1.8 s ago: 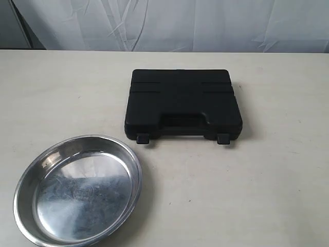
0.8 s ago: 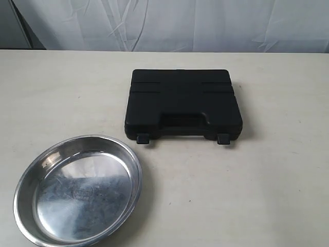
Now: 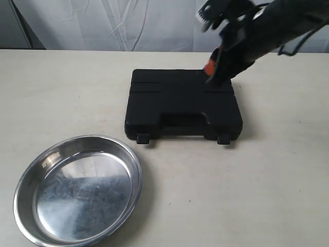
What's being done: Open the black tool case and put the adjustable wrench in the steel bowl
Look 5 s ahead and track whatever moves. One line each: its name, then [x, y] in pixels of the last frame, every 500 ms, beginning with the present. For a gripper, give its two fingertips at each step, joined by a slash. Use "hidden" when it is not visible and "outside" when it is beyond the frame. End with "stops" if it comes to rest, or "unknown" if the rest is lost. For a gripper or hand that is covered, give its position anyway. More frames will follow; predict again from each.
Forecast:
black tool case: [183, 105] [183, 105] [183, 105] [183, 104] [183, 104] [181, 105] [182, 107] [182, 103] [182, 98] [184, 93] [187, 89]
robot's right gripper: [204, 74]/[210, 64] [180, 131]/[183, 113] [179, 135]/[183, 118] [179, 135]/[182, 121] [178, 133]/[180, 124] [172, 115]/[175, 106] [169, 89]/[172, 81] [169, 58]/[171, 51] [171, 46]/[173, 39] [181, 32]/[183, 25] [187, 26]/[189, 19]

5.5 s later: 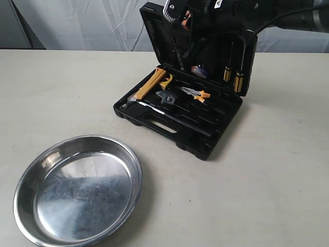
black tool case: [189, 84] [189, 84] [190, 84] [193, 85] [196, 86] [199, 86] [201, 84] [205, 87] [205, 93] [204, 98] [204, 98]
robot's right gripper: [187, 26]/[190, 19] [187, 23]/[190, 17] [186, 24]/[189, 19] [192, 22]/[196, 16] [200, 18]/[204, 13] [200, 18]/[204, 13] [203, 17]/[208, 11] [228, 6]/outside outside [221, 39]/[221, 39] [185, 70]/[189, 66]

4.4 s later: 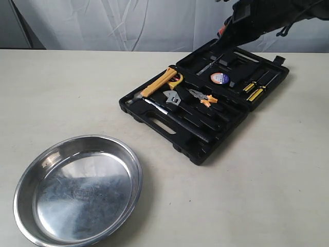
robot's right gripper: [221, 36]/[221, 35] [192, 68]/[192, 67] [174, 65]/[186, 54] [202, 38]/[202, 38] [225, 92]/[225, 92] [161, 53]/[161, 53] [195, 37]/[195, 37] [196, 101]/[198, 100] [180, 102]/[192, 92] [182, 114]/[193, 104] [183, 112]/[189, 107]

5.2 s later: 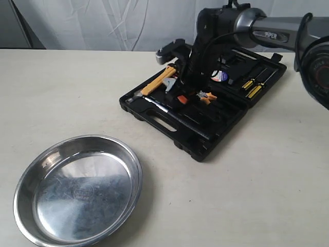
adjustable wrench with black handle: [190, 101] [178, 74] [118, 115] [83, 151] [89, 168] [88, 187] stops
robot's right gripper: [182, 103]/[188, 98] [164, 78]/[171, 74] [97, 118]/[104, 111] [67, 156]/[74, 146] [75, 178]/[81, 169] [76, 180]/[84, 169] [119, 91]/[119, 90] [281, 101]/[281, 101] [292, 101]/[292, 101] outside outside

